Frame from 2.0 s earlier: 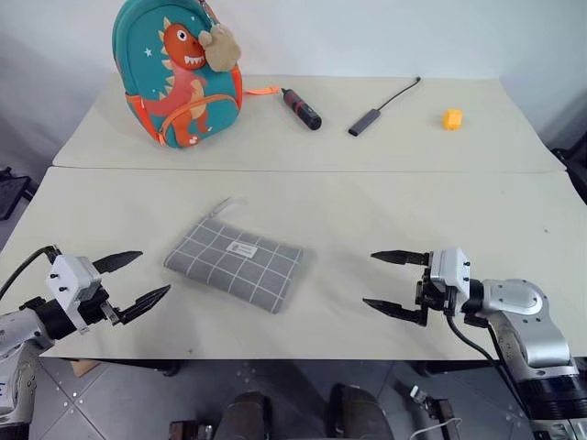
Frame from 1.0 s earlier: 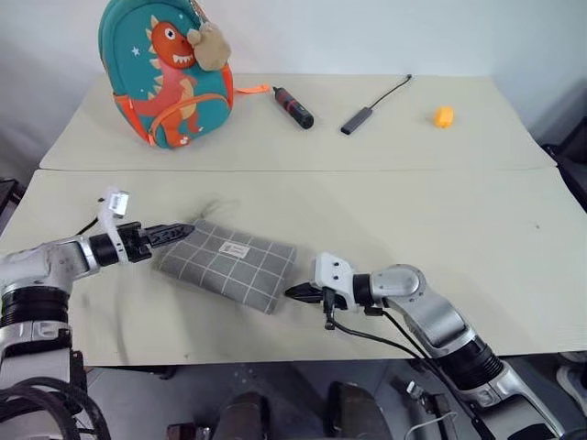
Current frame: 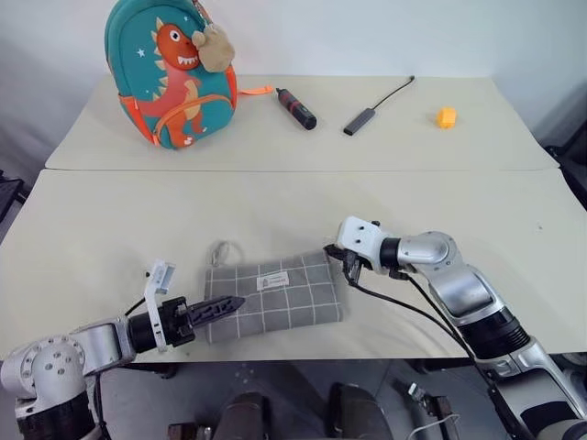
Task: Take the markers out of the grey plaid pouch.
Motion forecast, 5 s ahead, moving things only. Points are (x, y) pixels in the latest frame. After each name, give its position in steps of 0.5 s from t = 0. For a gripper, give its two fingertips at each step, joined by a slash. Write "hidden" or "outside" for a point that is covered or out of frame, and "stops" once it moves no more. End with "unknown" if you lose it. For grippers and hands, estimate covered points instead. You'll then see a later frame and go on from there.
grey plaid pouch: (273, 296) (272, 296) (277, 294) (278, 295) (277, 293) (275, 295) (283, 262) (321, 248) (339, 252) (353, 243) (347, 263)
left gripper: (246, 300)/(238, 304) (233, 303)/(227, 308) (220, 291)/(215, 296) (236, 276)/(230, 281) (244, 272)/(238, 276) (246, 284)/(240, 285) (252, 260)/(246, 259) (286, 246)/(281, 242) (301, 246)/(297, 239) (315, 236)/(312, 230) (314, 254)/(311, 248)
right gripper: (324, 247)/(324, 250) (316, 256)/(316, 259) (308, 280)/(308, 283) (310, 280)/(310, 284) (310, 280)/(310, 284) (308, 288)/(308, 292) (373, 252)/(373, 274) (374, 220)/(377, 235) (332, 234)/(335, 238) (339, 198)/(341, 201) (311, 259)/(314, 262)

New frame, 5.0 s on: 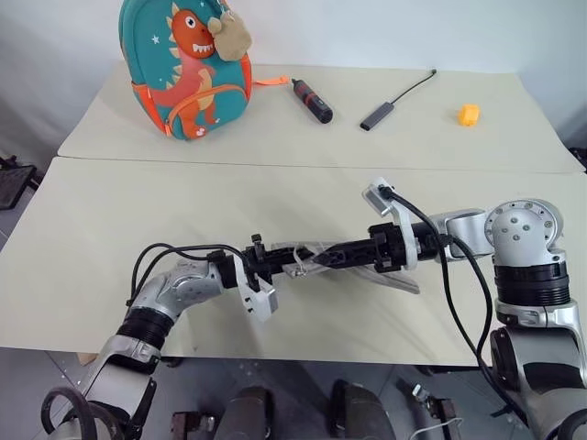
grey plaid pouch: (347, 263) (338, 270) (341, 269) (340, 266) (338, 263) (336, 260) (332, 254) (328, 263) (329, 264) (333, 265) (350, 262)
left gripper: (314, 254)/(311, 248) (305, 260)/(302, 255) (309, 270)/(306, 265) (308, 270)/(306, 265) (307, 269)/(305, 264) (307, 269)/(305, 263) (298, 267)/(295, 261) (302, 278)/(296, 271) (300, 279)/(295, 273) (301, 279)/(295, 274) (315, 278)/(309, 272)
right gripper: (311, 259)/(314, 262) (301, 263)/(304, 266) (283, 262)/(287, 267) (286, 269)/(290, 273) (292, 272)/(295, 276) (293, 283)/(296, 287) (300, 253)/(302, 256) (330, 221)/(333, 223) (372, 235)/(372, 241) (414, 256)/(411, 268) (491, 265)/(481, 283)

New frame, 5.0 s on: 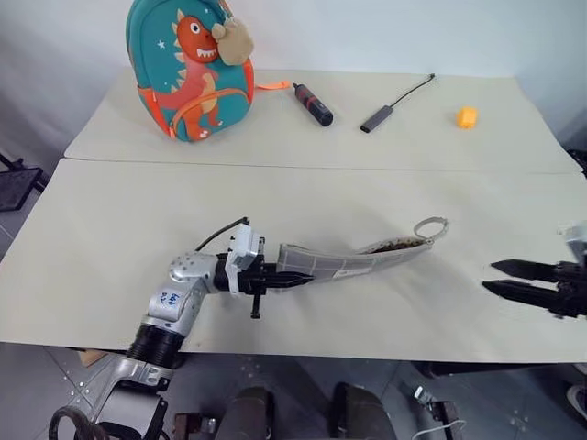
grey plaid pouch: (350, 262) (367, 276) (365, 275) (365, 280) (359, 284) (353, 288) (350, 287) (351, 286) (353, 280) (355, 281) (359, 279)
green highlighter marker: hidden hidden hidden hidden hidden hidden hidden hidden hidden (341, 272) (374, 254)
left gripper: (315, 278)/(309, 272) (324, 278)/(317, 272) (325, 276)/(318, 271) (327, 280)/(321, 274) (326, 285)/(319, 278) (324, 289)/(317, 282) (324, 290)/(317, 283) (325, 288)/(318, 281) (324, 285)/(317, 279) stops
right gripper: (491, 265)/(481, 283) (460, 198)/(459, 203) (366, 261)/(367, 265) (347, 268)/(349, 273) (338, 280)/(339, 286) (327, 288)/(329, 296) (321, 284)/(324, 294) (324, 283)/(327, 292) (340, 273)/(343, 280) (341, 262)/(342, 277) (370, 229)/(366, 249)

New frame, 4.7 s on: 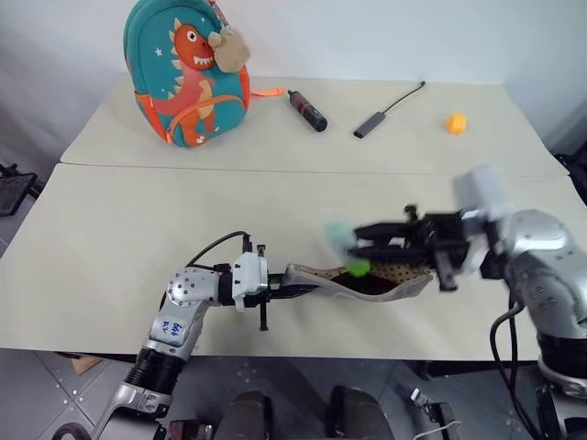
grey plaid pouch: (358, 281) (360, 277) (362, 274) (364, 270) (363, 272) (358, 273) (354, 273) (351, 272) (351, 270) (353, 264) (343, 266)
green highlighter marker: (347, 249) (392, 257) (437, 265) (476, 274) (479, 278) hidden hidden hidden hidden (472, 272) (468, 272)
black marker with red ends: hidden hidden hidden hidden hidden hidden hidden hidden hidden (358, 265) (417, 265)
left gripper: (320, 286)/(314, 280) (321, 284)/(315, 277) (323, 281)/(316, 275) (325, 279)/(318, 273) (327, 278)/(321, 272) (328, 279)/(321, 273) (327, 281)/(321, 274) (325, 283)/(320, 275) (324, 281)/(319, 274) (325, 277)/(317, 271) (308, 279)/(301, 273)
right gripper: (351, 232)/(348, 251) (383, 226)/(379, 248) (415, 221)/(410, 244) (421, 228)/(418, 246) (360, 261)/(362, 266) (333, 269)/(335, 276) (324, 272)/(326, 280) (321, 276)/(324, 283) (328, 272)/(330, 280) (347, 258)/(349, 270) (407, 253)/(405, 263)

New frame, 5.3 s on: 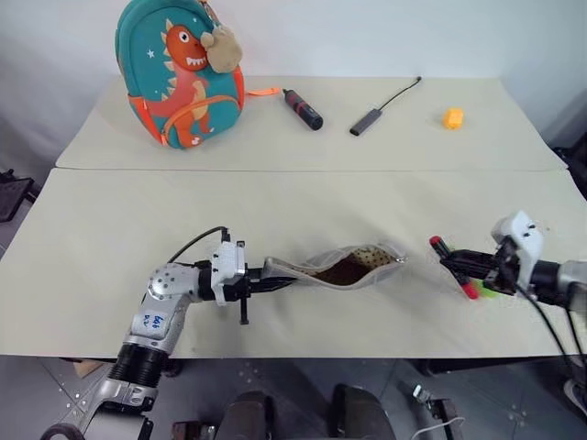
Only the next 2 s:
grey plaid pouch: (335, 269) (233, 261) (131, 254) (113, 253) (107, 260)
black marker with red ends: (454, 268) (451, 269) (449, 269) (445, 268) (441, 266)
left gripper: (297, 280)/(291, 273) (207, 274)/(201, 273) (116, 268)/(111, 273) (86, 267)/(96, 282) (66, 273)/(93, 299)
right gripper: (444, 254)/(439, 262) (408, 250)/(401, 279) (372, 247)/(363, 296) (385, 243)/(375, 292) (404, 245)/(393, 291)

